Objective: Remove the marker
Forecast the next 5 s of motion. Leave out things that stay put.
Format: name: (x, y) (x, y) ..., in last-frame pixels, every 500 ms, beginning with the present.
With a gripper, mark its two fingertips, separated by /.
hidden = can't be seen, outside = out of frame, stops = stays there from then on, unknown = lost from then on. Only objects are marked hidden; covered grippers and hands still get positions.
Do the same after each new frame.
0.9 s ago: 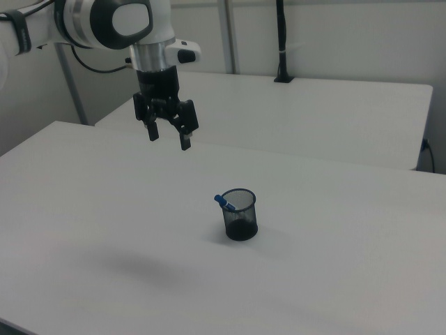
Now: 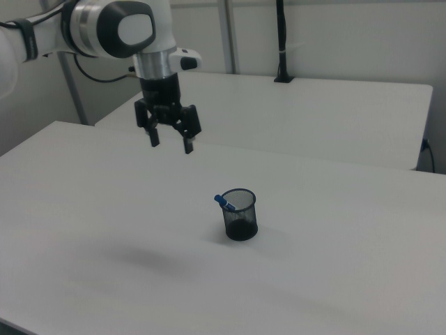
blue and white marker: (233, 211) (233, 211) (233, 211) (233, 211) (232, 206) (228, 188) (224, 170) (192, 183) (144, 213) (133, 225) (137, 230)
gripper: (190, 152)/(159, 146) (209, 163)/(181, 157) (220, 190)/(197, 186) (229, 200)/(210, 197) (229, 201)/(215, 200) (226, 198)/(220, 197) (225, 153)/(218, 153) (180, 146)/(173, 146) (136, 187)/(130, 186) (137, 212)/(131, 211) (165, 203)/(154, 200)

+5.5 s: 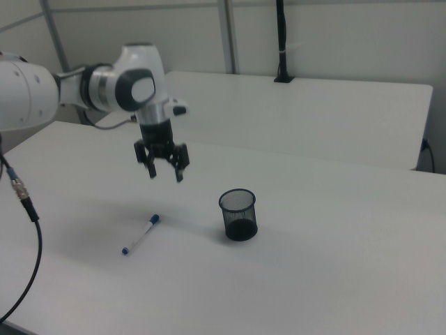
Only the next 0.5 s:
gripper: (180, 179)/(156, 176) (181, 158)/(152, 155)

